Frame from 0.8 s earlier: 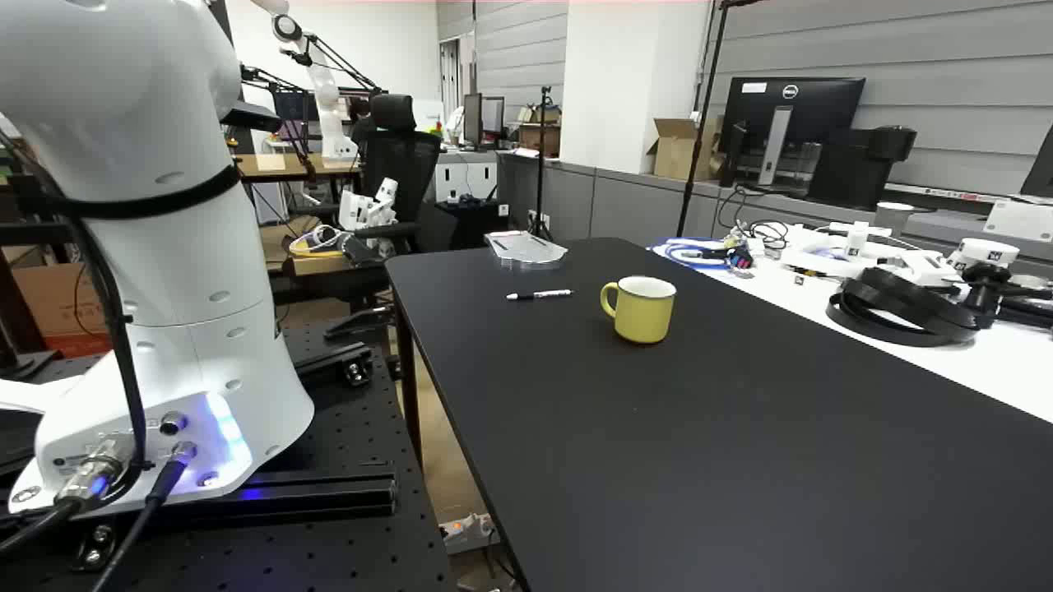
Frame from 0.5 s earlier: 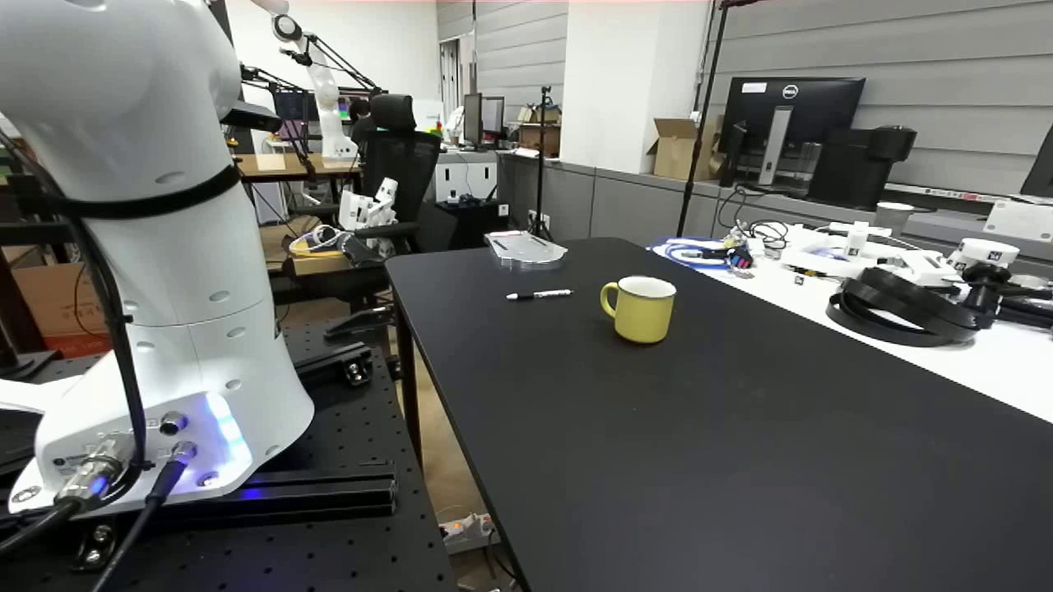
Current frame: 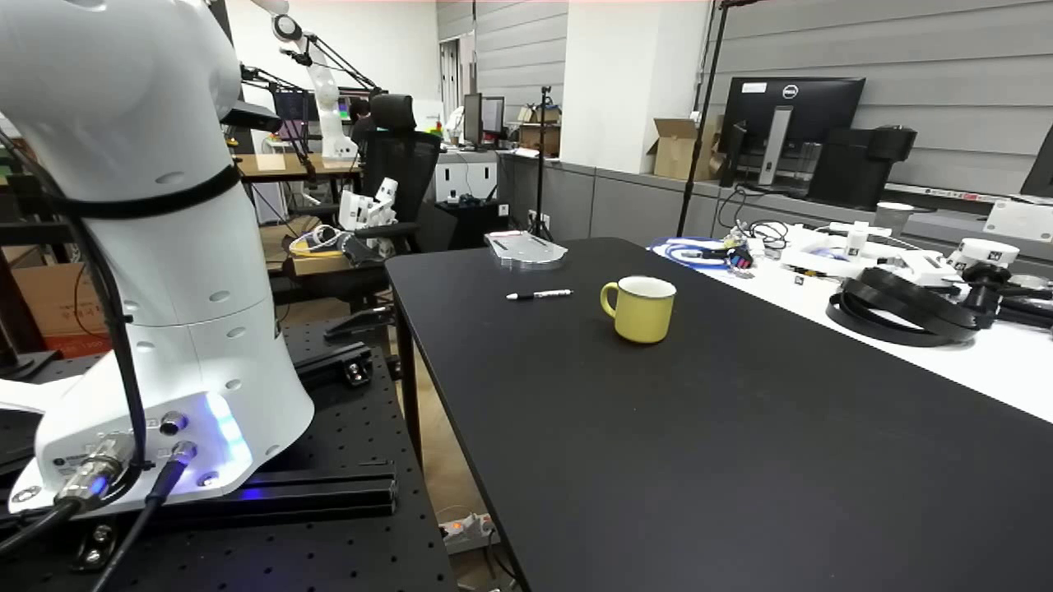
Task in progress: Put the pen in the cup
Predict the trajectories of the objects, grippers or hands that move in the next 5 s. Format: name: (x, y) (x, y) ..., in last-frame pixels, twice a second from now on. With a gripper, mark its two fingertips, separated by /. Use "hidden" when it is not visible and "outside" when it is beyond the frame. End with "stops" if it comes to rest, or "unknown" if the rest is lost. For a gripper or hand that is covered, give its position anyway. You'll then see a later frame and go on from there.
gripper: outside outside (629, 77)/(601, 62) (572, 140)/(554, 125) (569, 148)/(553, 133) (584, 170)/(566, 156) (577, 229)/(561, 215) (556, 257)/(544, 242) (550, 278)/(541, 261) (544, 292)/(537, 274) (540, 300)/(534, 287)

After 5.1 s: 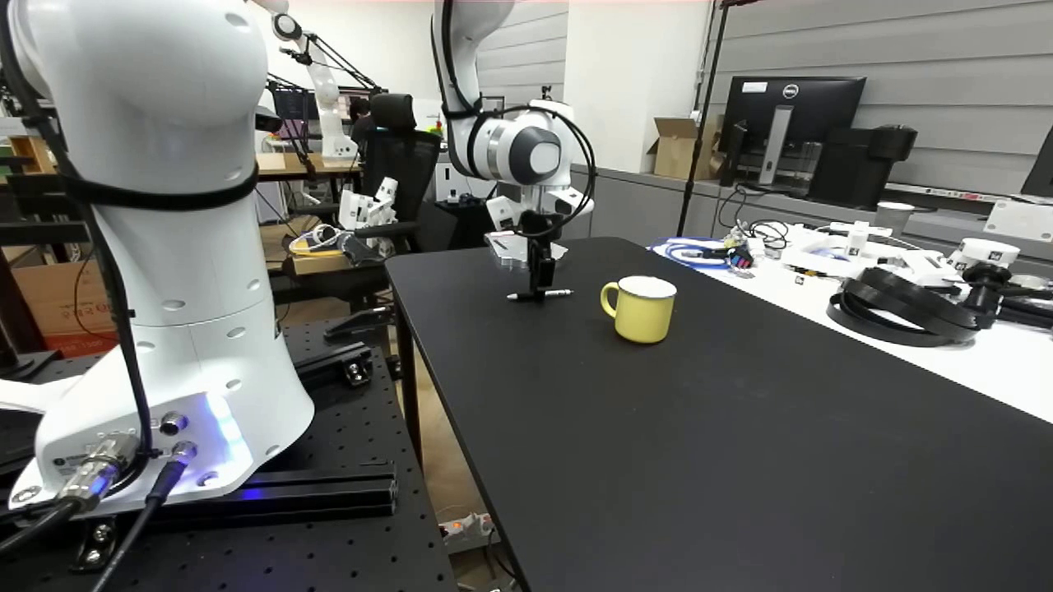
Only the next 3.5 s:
black and white pen: (538, 294) (544, 294) (581, 273) (596, 245) (606, 227) (616, 222) (625, 260) (636, 294)
gripper: (540, 299)/(535, 289) (545, 295)/(544, 293) (580, 276)/(580, 273) (596, 249)/(597, 247) (601, 221)/(604, 218) (614, 226)/(617, 224) (620, 261)/(624, 258) (611, 257)/(625, 247)

